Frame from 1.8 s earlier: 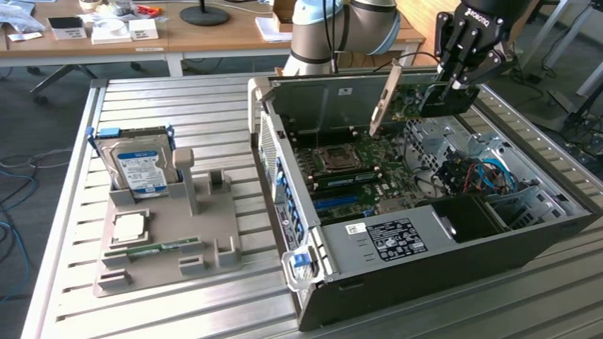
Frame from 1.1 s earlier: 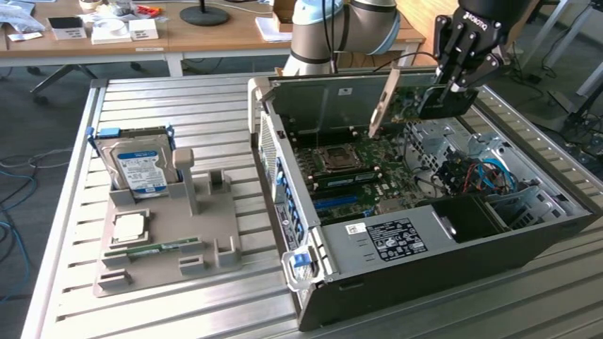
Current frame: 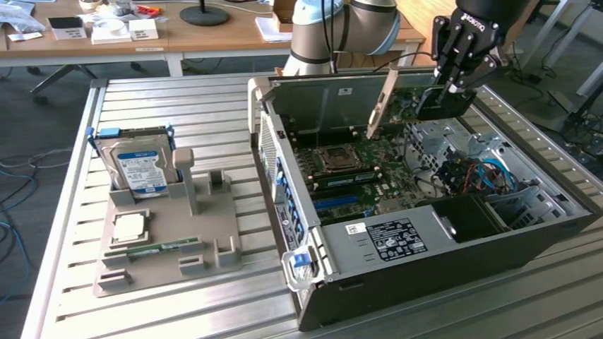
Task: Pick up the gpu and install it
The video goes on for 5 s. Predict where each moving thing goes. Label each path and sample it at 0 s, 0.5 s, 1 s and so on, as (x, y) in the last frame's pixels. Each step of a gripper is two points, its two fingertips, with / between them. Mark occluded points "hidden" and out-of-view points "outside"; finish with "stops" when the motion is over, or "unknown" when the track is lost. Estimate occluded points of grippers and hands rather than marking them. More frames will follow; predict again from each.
green graphics card: (420, 101) (420, 101) (420, 101) (419, 102) (416, 104) (413, 107) (411, 110) (410, 112) (409, 114) (407, 117) (406, 121)
gripper: (436, 94)/(442, 101) (436, 94)/(442, 101) (436, 94)/(442, 101) (436, 94)/(442, 101) (433, 96)/(439, 103) (429, 99)/(435, 106) (427, 103)/(433, 110) (425, 106)/(431, 113) (425, 106)/(431, 113) (424, 109)/(429, 116) (422, 113)/(427, 120)

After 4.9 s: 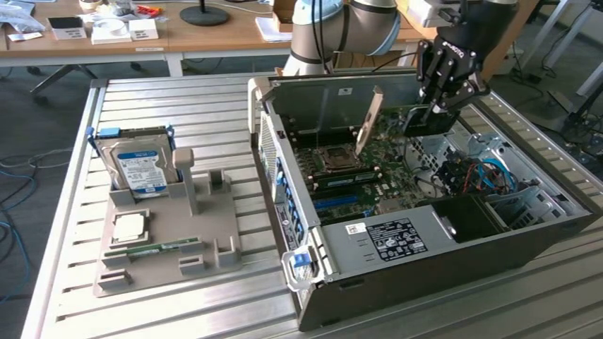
green graphics card: (406, 121) (406, 121) (404, 123) (403, 125) (402, 126) (401, 128) (401, 129) (397, 132) (391, 136) (387, 140) (386, 141)
gripper: (422, 112)/(428, 120) (422, 113)/(427, 120) (421, 115)/(426, 122) (419, 119)/(424, 126) (417, 121)/(422, 128) (417, 121)/(422, 128) (416, 121)/(422, 128) (413, 124)/(418, 131) (407, 128)/(412, 135) (402, 132)/(407, 140) (401, 134)/(406, 141)

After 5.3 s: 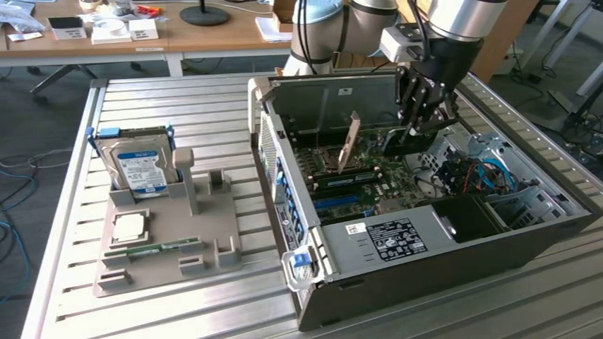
green graphics card: (386, 141) (385, 144) (383, 146) (382, 147) (381, 149) (379, 150) (378, 151) stops
gripper: (401, 134)/(406, 141) (399, 137)/(404, 144) (397, 139)/(402, 146) (397, 139)/(402, 146) (396, 141)/(401, 148) (395, 142)/(400, 149) (393, 144)/(398, 151) stops

